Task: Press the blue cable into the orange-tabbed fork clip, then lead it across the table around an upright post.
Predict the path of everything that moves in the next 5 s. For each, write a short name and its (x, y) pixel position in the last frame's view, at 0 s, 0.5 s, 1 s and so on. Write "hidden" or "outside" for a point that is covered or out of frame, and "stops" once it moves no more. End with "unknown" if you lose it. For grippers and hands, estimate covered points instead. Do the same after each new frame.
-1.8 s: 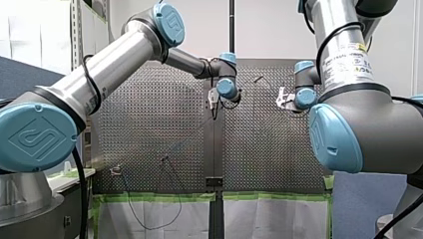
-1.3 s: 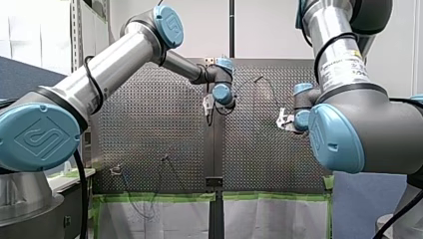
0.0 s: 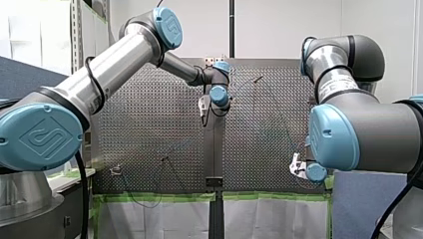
blue cable: (209, 128) (211, 128) (214, 128) (216, 129) (218, 130) (220, 131) (221, 132) stops
robot's left gripper: (226, 105) (226, 105) (224, 105) (226, 107) (228, 110) (228, 108) (222, 97) (230, 80) (239, 57) (244, 64) (247, 72)
robot's right gripper: (313, 171) (324, 189) (332, 212) (325, 202) (324, 199) (324, 199) (322, 199) (322, 199) (319, 200) stops

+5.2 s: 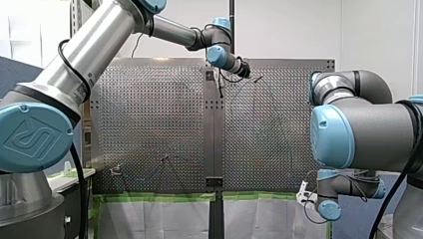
robot's left gripper: (248, 72) (249, 72) (243, 78) (236, 77) (231, 70) (240, 66) (240, 66) (239, 66) (239, 66) (239, 66) (234, 53)

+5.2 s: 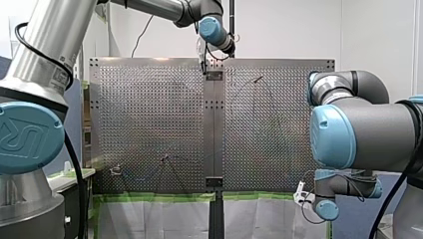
robot's left gripper: (231, 47) (226, 33) (223, 31) (222, 45) (220, 58) (214, 70) (207, 87) (199, 117) (187, 137) (180, 138) (184, 134)

